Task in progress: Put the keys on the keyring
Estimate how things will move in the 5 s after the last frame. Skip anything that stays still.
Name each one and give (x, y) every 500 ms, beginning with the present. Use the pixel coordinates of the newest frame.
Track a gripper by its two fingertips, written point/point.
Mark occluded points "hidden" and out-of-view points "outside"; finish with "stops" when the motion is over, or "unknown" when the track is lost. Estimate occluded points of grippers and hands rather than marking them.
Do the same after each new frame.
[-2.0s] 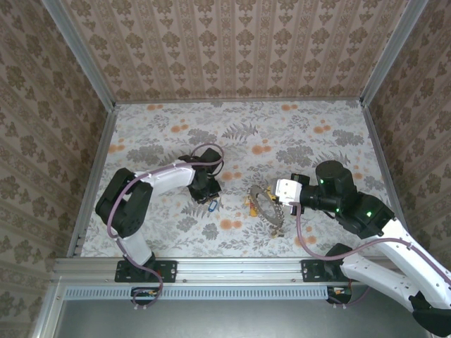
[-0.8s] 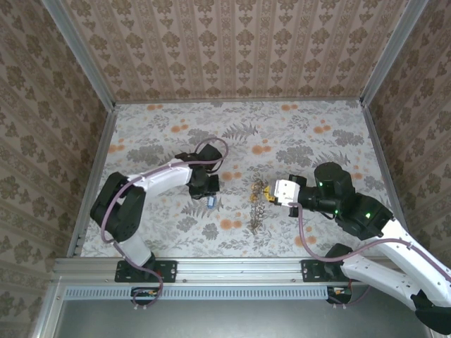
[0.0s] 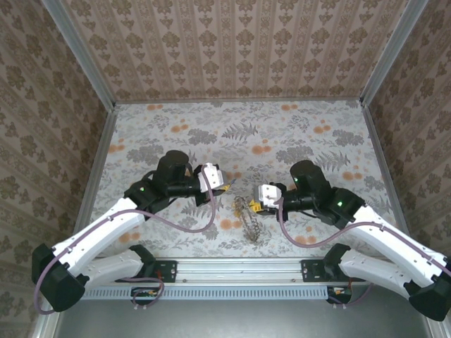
large metal keyring holder: (247, 218) (244, 213) (245, 218) (246, 216) (247, 213) (247, 209) (245, 207) (243, 205) (245, 205) stops
key with blue tag: (231, 184) (235, 192) (241, 193) (240, 193) (240, 190) (242, 189) (245, 192) stops
robot's left gripper: (228, 185)/(228, 186) (236, 191)/(236, 191) (239, 196)/(239, 196) (237, 198)/(237, 198) (238, 198)/(238, 199) (239, 188)/(239, 195) (242, 179)/(244, 188) (243, 185)/(244, 190) stops
robot's right gripper: (250, 207)/(250, 207) (246, 204)/(246, 204) (245, 201)/(245, 201) (246, 198)/(246, 198) (249, 194)/(249, 194) (249, 189)/(249, 189) stops

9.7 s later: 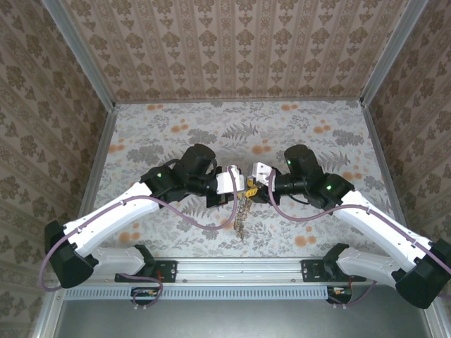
robot's left gripper: (241, 193)/(241, 194) (239, 193)/(239, 195) (235, 188)/(236, 195) (236, 188)/(236, 189) (231, 184)/(232, 192) (230, 178)/(232, 186) (234, 181)/(235, 189) (233, 184)/(235, 193) (228, 185)/(230, 198) (233, 187)/(234, 187) (238, 184)/(238, 185)
robot's right gripper: (244, 193)/(245, 186) (243, 193)/(243, 193) (241, 189)/(241, 189) (240, 183)/(240, 183) (240, 182)/(240, 182) (239, 185)/(239, 185) (239, 185)/(239, 185) (239, 185)/(239, 185) (239, 186)/(239, 186) (238, 185)/(238, 185) (239, 177)/(239, 177)

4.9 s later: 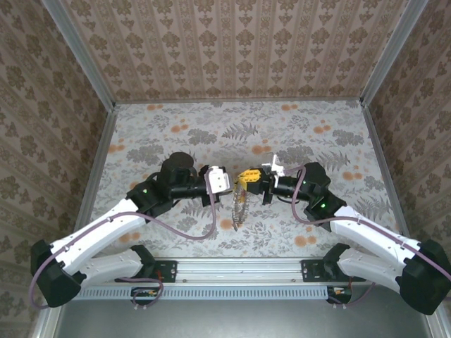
large metal keyring holder: (240, 204) (240, 203) (240, 202) (235, 203) (231, 209) (237, 212) (235, 209) (230, 204) (236, 202) (228, 208) (227, 206)
key with blue tag: (235, 192) (232, 192) (231, 192) (231, 194) (228, 197) (232, 198) (231, 196) (228, 193) (229, 192) (225, 197) (225, 198)
robot's left gripper: (236, 185)/(237, 185) (231, 176)/(233, 186) (232, 180)/(233, 187) (231, 186)/(231, 186) (230, 191)/(230, 192) (231, 196)/(231, 197) (228, 190)/(228, 195) (229, 179)/(230, 187) (230, 184)/(230, 184) (226, 190)/(226, 190) (228, 192)/(228, 192)
robot's right gripper: (239, 178)/(239, 178) (239, 177)/(239, 176) (236, 181)/(236, 181) (235, 186)/(236, 183) (240, 200)/(241, 189) (236, 199)/(237, 195) (234, 194)/(234, 194) (232, 186)/(232, 186) (233, 184)/(233, 184) (232, 196)/(233, 187) (231, 194)/(231, 191)

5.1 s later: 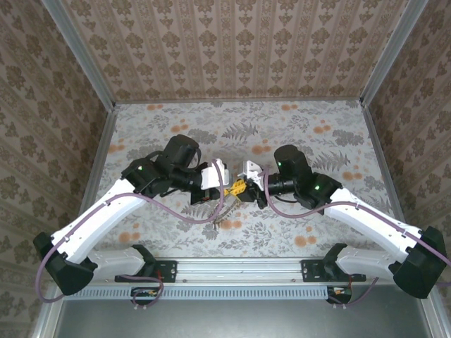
large metal keyring holder: (227, 206) (231, 204) (236, 203) (233, 206) (229, 210) (228, 212) (227, 208) (227, 206) (230, 211) stops

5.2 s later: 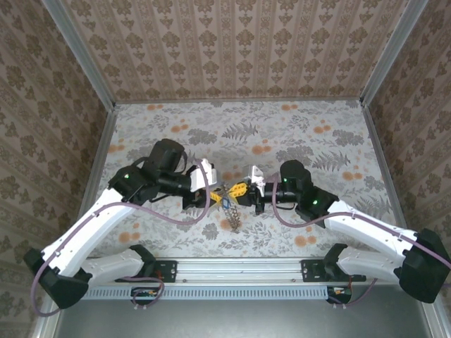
large metal keyring holder: (230, 208) (233, 206) (235, 204) (230, 206) (230, 208) (232, 212) (209, 195) (213, 172) (217, 170) (224, 164) (250, 149)
key with blue tag: (225, 202) (225, 194) (227, 193) (224, 195) (224, 196) hidden hidden hidden hidden hidden hidden
robot's left gripper: (220, 190)/(220, 199) (224, 189)/(226, 202) (230, 194)/(231, 197) (224, 193)/(224, 195) (226, 193)/(226, 195) (222, 191)/(221, 193) (207, 169)/(206, 170) (205, 137)/(203, 138) (208, 132)/(206, 132) (218, 131)/(217, 132) (243, 126)/(242, 127)
robot's right gripper: (229, 194)/(229, 194) (231, 188)/(231, 188) (231, 186)/(231, 186) (233, 192)/(233, 192) (231, 193)/(231, 193) (229, 196)/(230, 191) (242, 193)/(246, 184) (262, 183)/(271, 173) (261, 186)/(282, 166) (271, 177)/(296, 162) (293, 170)/(320, 165)

